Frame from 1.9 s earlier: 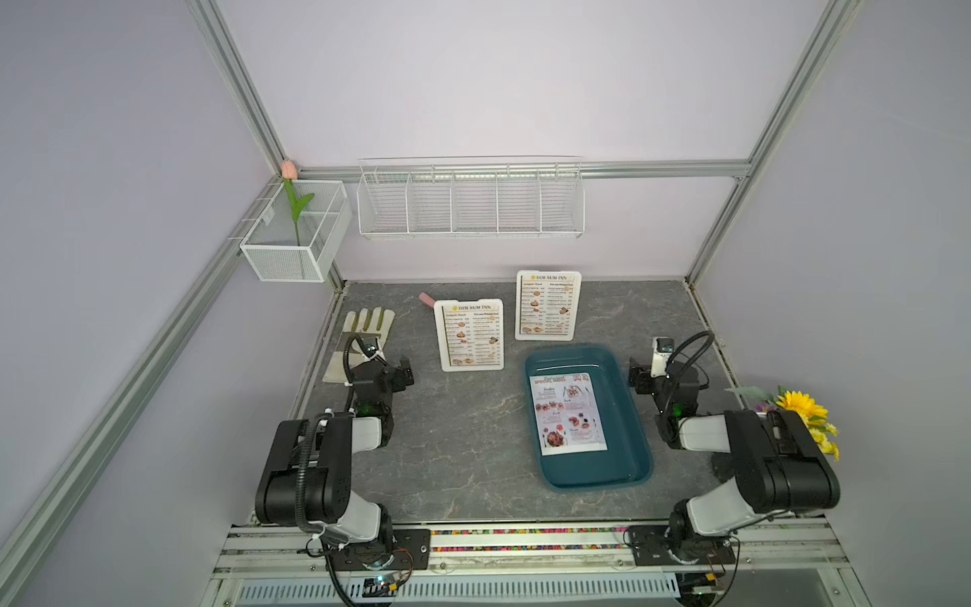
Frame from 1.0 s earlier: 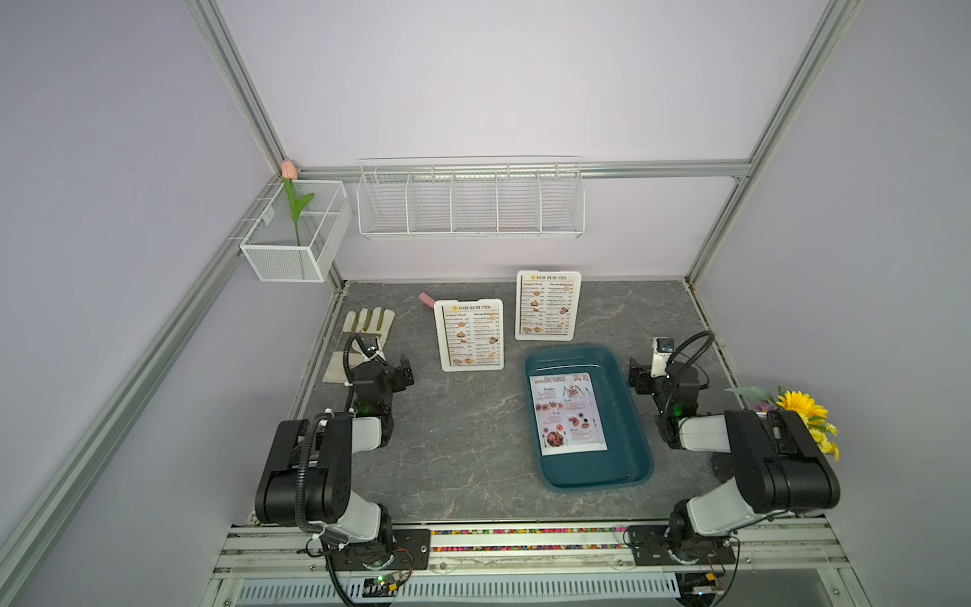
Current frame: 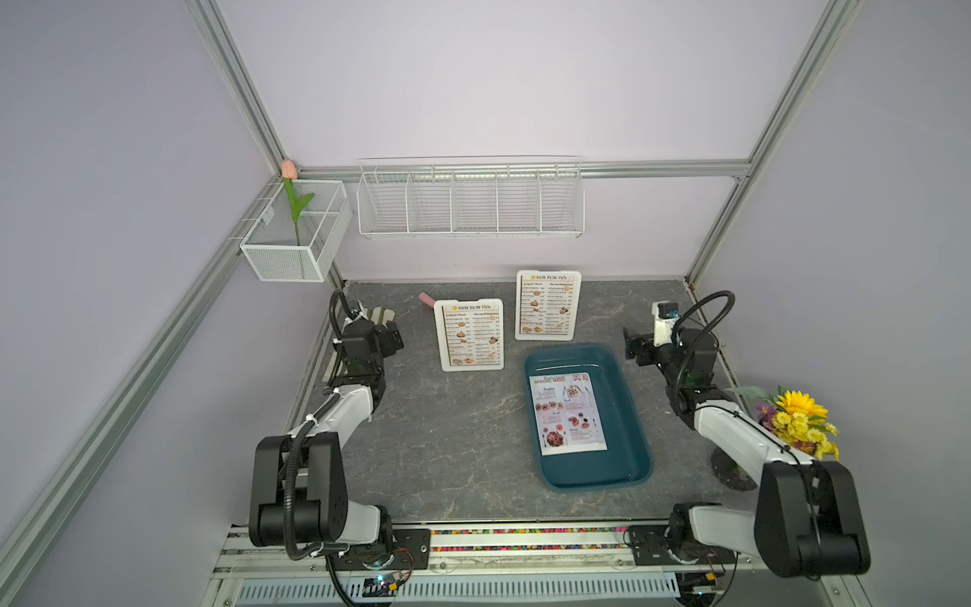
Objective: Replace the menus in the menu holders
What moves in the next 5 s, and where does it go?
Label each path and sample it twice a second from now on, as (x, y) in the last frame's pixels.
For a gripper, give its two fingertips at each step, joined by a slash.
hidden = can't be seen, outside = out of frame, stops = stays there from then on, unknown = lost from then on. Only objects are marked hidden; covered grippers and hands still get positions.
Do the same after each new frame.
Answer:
white menu holder: (470, 335) (470, 335) (470, 335) (466, 341) (472, 345) (498, 340) stops
orange dim sum menu sheet: (470, 335) (470, 335) (470, 335) (466, 341) (468, 345) (493, 340) stops
robot's left gripper: (351, 336)/(388, 324) (374, 339)/(410, 324) (367, 358)/(406, 341) (380, 363)/(417, 347) (412, 365)/(445, 353) (446, 371)/(479, 365) (443, 363)/(476, 355) (430, 362)/(465, 353) (425, 362)/(461, 354) (418, 358)/(454, 349) (413, 354)/(450, 345)
robot's right gripper: (626, 327)/(660, 323) (508, 334)/(529, 314) (482, 342)/(502, 323) (470, 366)/(487, 343) (479, 355)/(499, 328) (480, 309)/(505, 293) (501, 300)/(514, 295) (501, 308)/(511, 304) stops

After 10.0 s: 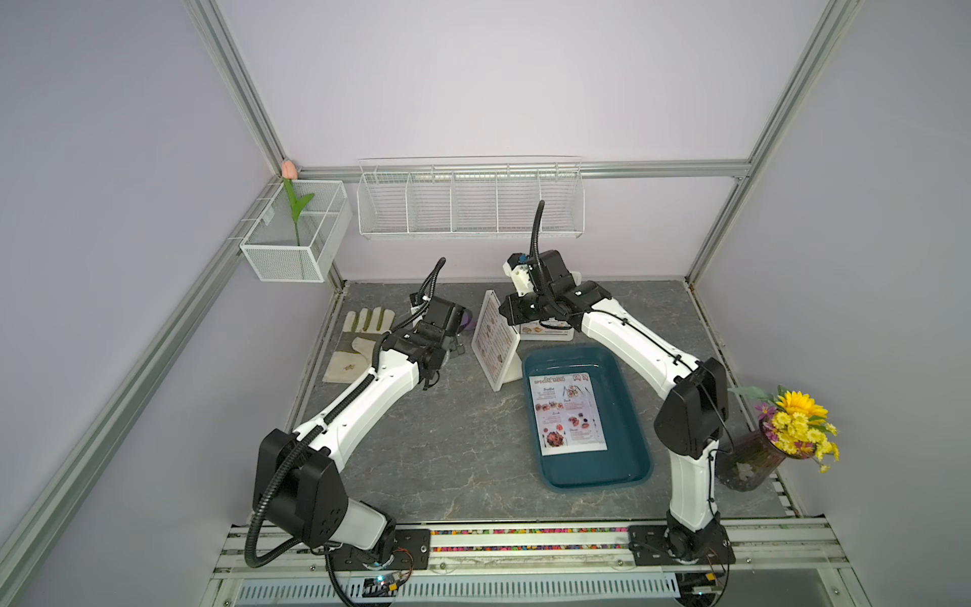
orange dim sum menu sheet: (495, 340) (496, 333) (503, 308) (502, 286) (457, 349) (427, 399) (413, 437) stops
robot's left gripper: (410, 348)/(448, 338) (410, 348)/(447, 338) (405, 340)/(444, 330) (379, 331)/(419, 317) (349, 337)/(388, 318) (343, 338)/(384, 318) (345, 355)/(385, 336) (382, 365)/(420, 352) (442, 401)/(479, 397) (491, 412)/(523, 412) (500, 417)/(533, 418)
robot's right gripper: (500, 308)/(502, 307) (502, 304)/(503, 304) (505, 282)/(506, 282) (501, 272)/(502, 271) (449, 346)/(450, 345) (439, 354)/(439, 353) (425, 377)/(436, 360) (483, 333)/(508, 315) (572, 396)/(600, 391) (563, 405)/(589, 404) (563, 407)/(589, 405)

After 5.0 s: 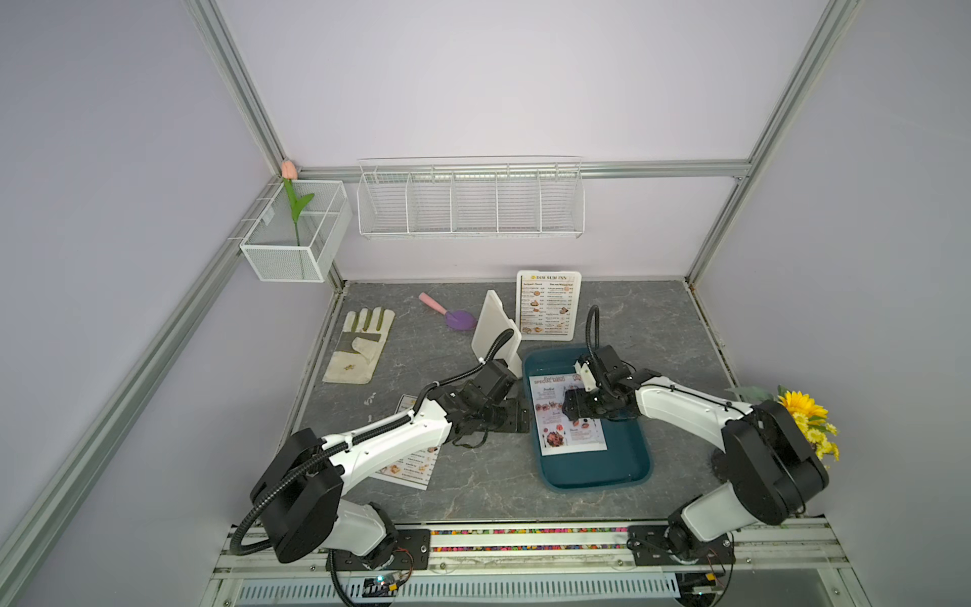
robot's left gripper: (499, 417)/(532, 418) (507, 416)/(539, 417) (510, 420)/(538, 421) (522, 420)/(544, 421) (530, 418)/(556, 420) (527, 415)/(555, 417) (525, 416)/(551, 418) (525, 413)/(544, 414) (525, 413)/(541, 414) (526, 416)/(535, 416) (522, 415)/(529, 415)
robot's right gripper: (563, 407)/(589, 406) (563, 408)/(589, 407) (558, 408)/(578, 407) (557, 409)/(574, 408) (566, 414)/(583, 414) (569, 416)/(582, 415) (568, 415)/(579, 415) stops

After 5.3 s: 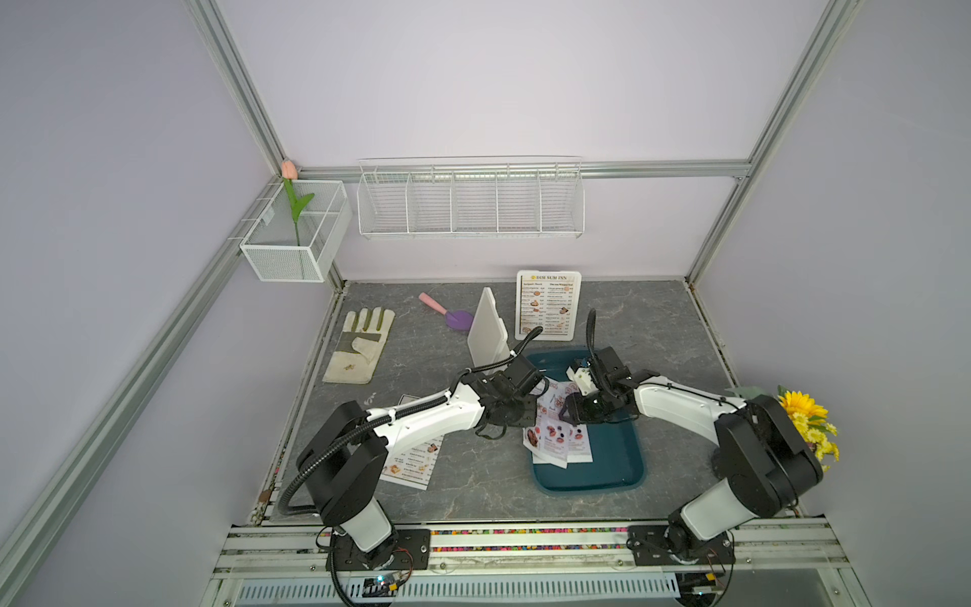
pink special menu sheet: (551, 420) (544, 418) (538, 415) (531, 413) (534, 373) (540, 354) (540, 357) (540, 352) (550, 336) stops
robot's left gripper: (522, 415)/(527, 415) (523, 414)/(524, 414) (522, 415)/(523, 415) (525, 391)/(526, 391) (529, 345)/(530, 345) (540, 325)/(541, 325) (543, 327)/(544, 327) (539, 326)/(540, 326) stops
robot's right gripper: (560, 415)/(574, 414) (568, 411)/(582, 411) (575, 408)/(590, 408) (575, 394)/(595, 394) (567, 364)/(582, 367) (554, 340)/(559, 352) (551, 329)/(547, 343) (560, 323)/(553, 337) (571, 322)/(562, 334) (577, 326)/(567, 334) (580, 329)/(571, 334)

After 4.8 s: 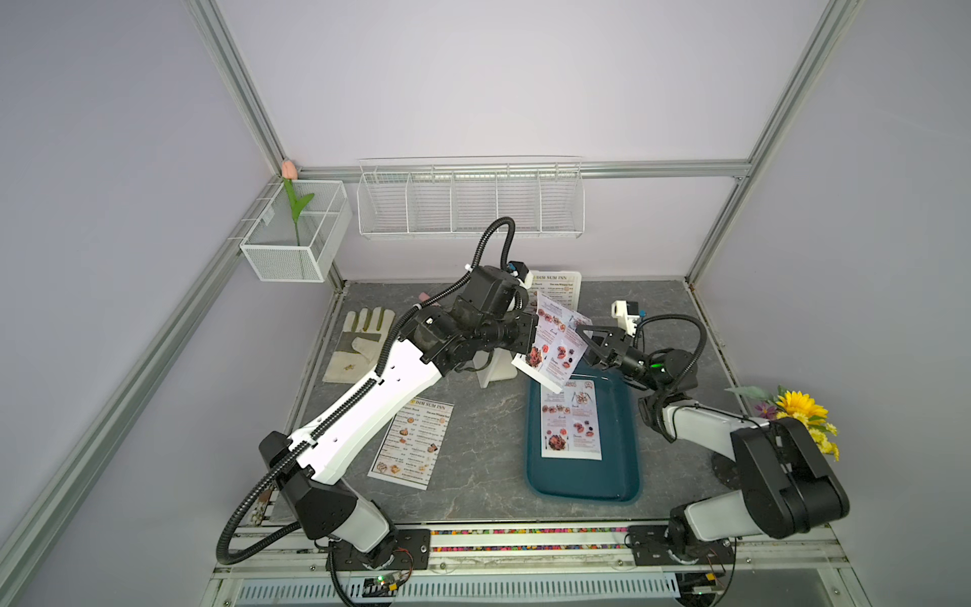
pink special menu sheet: (552, 343) (557, 335) (560, 337) (564, 335) (556, 325) (536, 311) (534, 301) stops
robot's left gripper: (533, 327)/(533, 327) (532, 326)/(532, 326) (528, 330)/(528, 331) (517, 332)/(524, 333) (459, 341)/(476, 338) (449, 351)/(465, 347) (441, 353)/(457, 349) stops
robot's right gripper: (579, 329)/(570, 335) (579, 329)/(573, 332) (580, 329)/(578, 330) (572, 329)/(572, 329) (563, 312)/(563, 312) (536, 303)/(537, 303) (533, 291)/(534, 291) stops

